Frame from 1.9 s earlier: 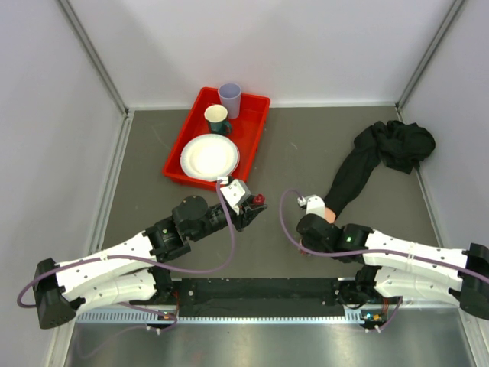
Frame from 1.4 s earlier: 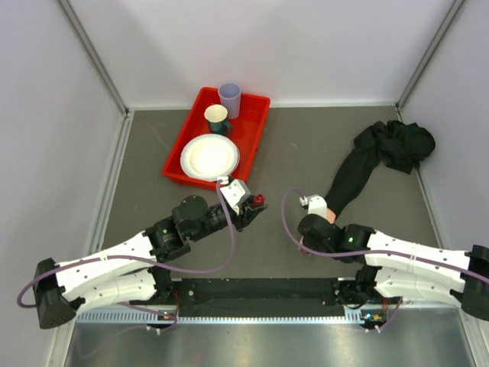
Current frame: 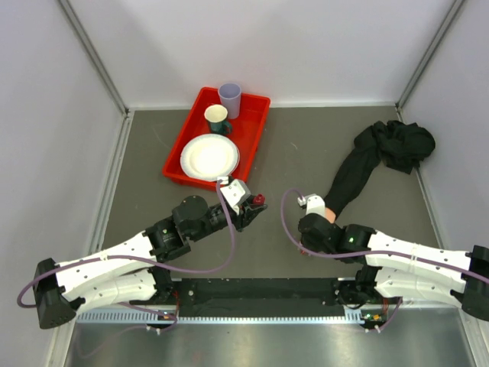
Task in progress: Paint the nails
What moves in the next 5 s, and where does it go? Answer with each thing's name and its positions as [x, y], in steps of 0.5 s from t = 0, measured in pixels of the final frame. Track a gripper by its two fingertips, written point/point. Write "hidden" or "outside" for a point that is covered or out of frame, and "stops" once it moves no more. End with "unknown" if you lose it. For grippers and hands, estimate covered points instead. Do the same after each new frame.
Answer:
red nail polish bottle: [259, 200] [259, 200] [256, 196] [269, 214] [278, 230] [280, 235] [280, 235] [280, 234] stops
nail polish brush with white cap: hidden hidden hidden hidden [309, 207] [292, 215] [290, 217] [290, 218] [290, 219] [287, 222] [281, 224]
robot's left gripper: [262, 199]/[266, 205] [262, 199]/[266, 205] [260, 195]/[264, 200] [279, 214]/[281, 220] [283, 233]/[283, 240] [283, 237]/[283, 244] [283, 237]/[283, 244] [283, 237]/[283, 243] [283, 236]/[283, 243] [282, 235]/[283, 241] [280, 233]/[281, 239]
robot's right gripper: [303, 240]/[306, 239] [304, 240]/[306, 239] [302, 232]/[305, 231] [316, 196]/[319, 195] [307, 205]/[309, 203] [291, 215]/[293, 212] [289, 216]/[291, 214] [289, 217]/[291, 215] [289, 218]/[291, 216] [286, 221]/[288, 219] [280, 224]/[282, 222]

